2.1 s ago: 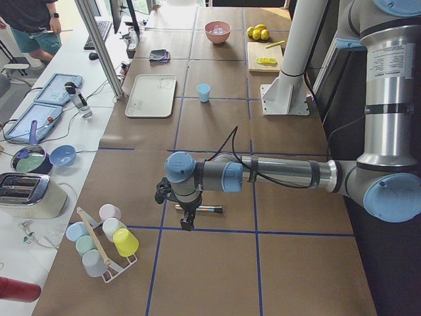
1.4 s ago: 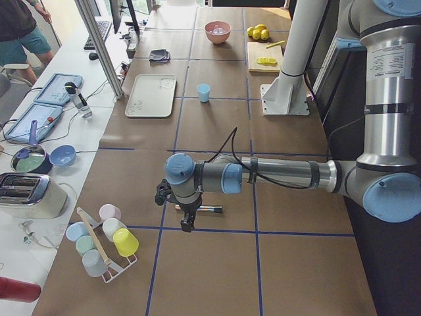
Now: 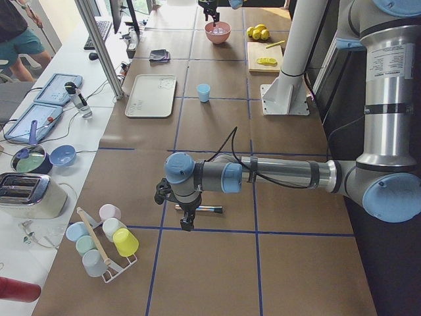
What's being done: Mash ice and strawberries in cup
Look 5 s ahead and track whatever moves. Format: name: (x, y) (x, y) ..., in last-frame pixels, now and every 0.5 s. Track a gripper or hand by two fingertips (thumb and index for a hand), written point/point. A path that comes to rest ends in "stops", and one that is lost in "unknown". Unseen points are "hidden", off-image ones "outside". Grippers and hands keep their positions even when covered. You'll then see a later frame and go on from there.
hand on the left: (26, 5)/(28, 8) outside outside outside (49, 54)/(49, 60) (42, 51)/(40, 58) (38, 46)/(35, 53) (38, 37)/(34, 43) (36, 36)/(33, 42) (34, 46)/(30, 51) (33, 50)/(29, 55)
hand on the right: (38, 22)/(42, 28) (47, 20)/(50, 25) (56, 17)/(58, 23) (57, 16)/(60, 21) (57, 14)/(60, 18) (56, 13)/(60, 17) (54, 12)/(57, 15) (48, 9)/(51, 13) (48, 11)/(50, 15) (52, 17)/(55, 20) (54, 19)/(57, 23)
robot's right gripper: (215, 27)/(208, 22) (217, 32)/(210, 27) (218, 33)/(211, 29) (216, 33)/(213, 31) (214, 31)/(212, 29) (208, 26)/(207, 24) (204, 37)/(203, 35) (208, 58)/(207, 56) (206, 78)/(206, 75) (205, 84)/(204, 82) (203, 86)/(203, 84)

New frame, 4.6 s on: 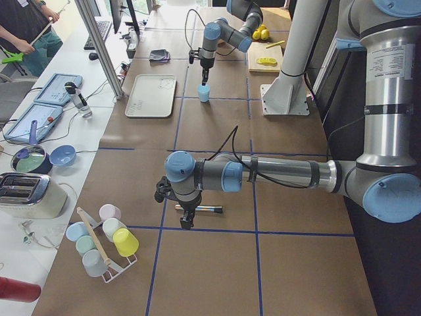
robot's right gripper: (204, 85)/(204, 83) (203, 87)/(203, 84) (204, 89)/(203, 83) (202, 87)/(202, 77) (201, 64)/(199, 55) (208, 37)/(204, 31) (218, 29)/(213, 23) (221, 31)/(217, 25) (223, 31)/(219, 26) (222, 31)/(219, 26) (222, 32)/(221, 29)

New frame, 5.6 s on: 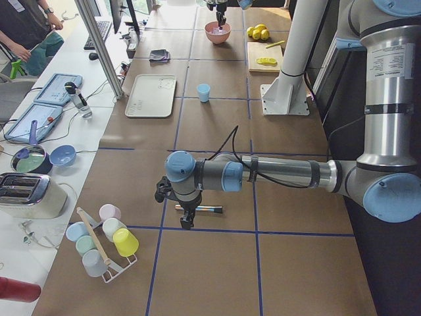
hand on the right: (55, 26)/(58, 30) (54, 28)/(58, 33) (54, 30)/(57, 35) (53, 33)/(57, 38) (54, 34)/(58, 39) (55, 35)/(59, 40) (58, 30)/(63, 35) (59, 28)/(64, 32) (58, 28)/(62, 33) stops
robot's right gripper: (222, 30)/(221, 29) (209, 29)/(207, 28) (199, 38)/(198, 37) (197, 55)/(196, 53) (199, 69)/(199, 67) (203, 81)/(203, 79) (205, 84)/(205, 82) (206, 86)/(206, 83) (205, 87)/(205, 77) (197, 72)/(196, 63) (197, 53)/(195, 45)

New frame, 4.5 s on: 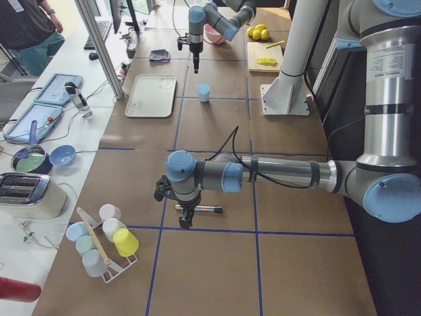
hand on the right: (57, 28)/(60, 33) (57, 26)/(60, 31) (57, 25)/(60, 29) (56, 22)/(60, 27) (56, 19)/(59, 24) outside outside outside outside outside outside
robot's right gripper: (197, 74)/(197, 65) (196, 54)/(195, 46) (202, 38)/(199, 31) (213, 27)/(208, 21) (220, 27)/(216, 21) (220, 29)/(218, 24) (223, 31)/(222, 26) (226, 33)/(224, 28) (227, 34)/(225, 29) stops

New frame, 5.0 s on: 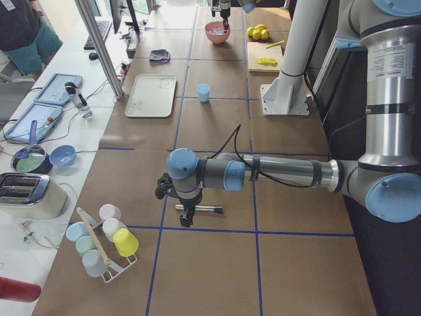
robot's right gripper: (227, 34)/(226, 33) (227, 32)/(226, 31) (224, 30)/(223, 28) (215, 29)/(214, 27) (204, 28)/(203, 27) (201, 40)/(201, 38) (199, 60)/(199, 58) (201, 80)/(202, 78) (202, 84)/(203, 81) (202, 86)/(203, 78) (193, 77)/(194, 68)

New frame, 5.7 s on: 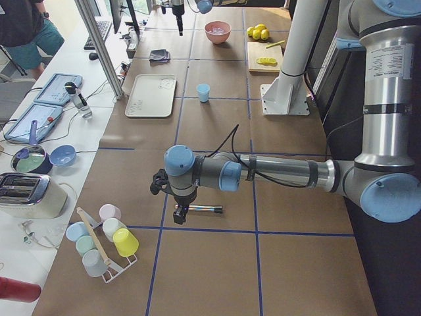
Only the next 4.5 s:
red strawberry: hidden hidden hidden hidden (212, 173) (212, 173) (212, 173) (211, 170) (208, 158) (202, 135)
hand on the left: outside outside outside outside (13, 5)/(18, 2) (27, 11)/(32, 11) (42, 16)/(48, 19) (50, 8)/(55, 12) (48, 5)/(52, 10) (36, 7)/(38, 14)
hand on the right: outside outside (63, 13)/(66, 16) outside outside outside outside outside (63, 11)/(67, 15) (67, 5)/(71, 9)
robot's left gripper: (184, 220)/(193, 199) (173, 211)/(185, 191) (169, 201)/(180, 183) (177, 186)/(185, 168) (191, 180)/(196, 163) (203, 179)/(208, 163) (209, 178)/(213, 164) (211, 175)/(213, 169) (209, 164)/(211, 159) (203, 138)/(204, 134)
robot's right gripper: (182, 37)/(181, 29) (190, 15)/(187, 9) (206, 3)/outside outside outside outside stops

